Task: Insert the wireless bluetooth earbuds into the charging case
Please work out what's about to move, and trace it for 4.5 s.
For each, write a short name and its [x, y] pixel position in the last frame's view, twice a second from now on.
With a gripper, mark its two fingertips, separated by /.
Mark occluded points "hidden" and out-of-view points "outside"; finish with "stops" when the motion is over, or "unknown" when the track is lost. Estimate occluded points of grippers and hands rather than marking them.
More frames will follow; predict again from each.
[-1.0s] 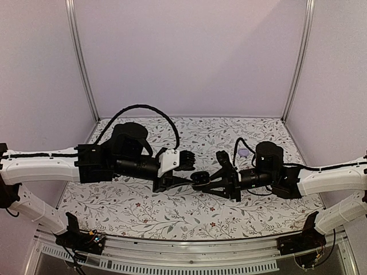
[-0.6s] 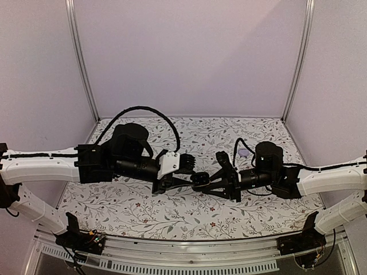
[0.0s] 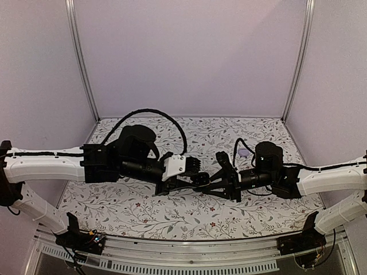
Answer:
black earbud charging case: [201, 182] [201, 182] [200, 182] [199, 178] [201, 177] [210, 159] [216, 153] [216, 157] stops
robot's left gripper: [197, 177]/[196, 187] [193, 180]/[193, 185] [182, 161]/[183, 184] [193, 170]/[192, 195] [196, 176]/[193, 200] [164, 135]/[180, 155] [150, 132]/[170, 141] [142, 131]/[163, 135] [124, 119]/[143, 116] [107, 138]/[125, 132]
robot's right gripper: [202, 191]/[202, 186] [202, 192]/[202, 187] [202, 191]/[202, 186] [201, 188]/[200, 183] [202, 184]/[202, 180] [210, 157]/[212, 155] [216, 157]/[219, 157] [218, 159]/[224, 158] [227, 129]/[242, 128] [247, 137]/[262, 136]

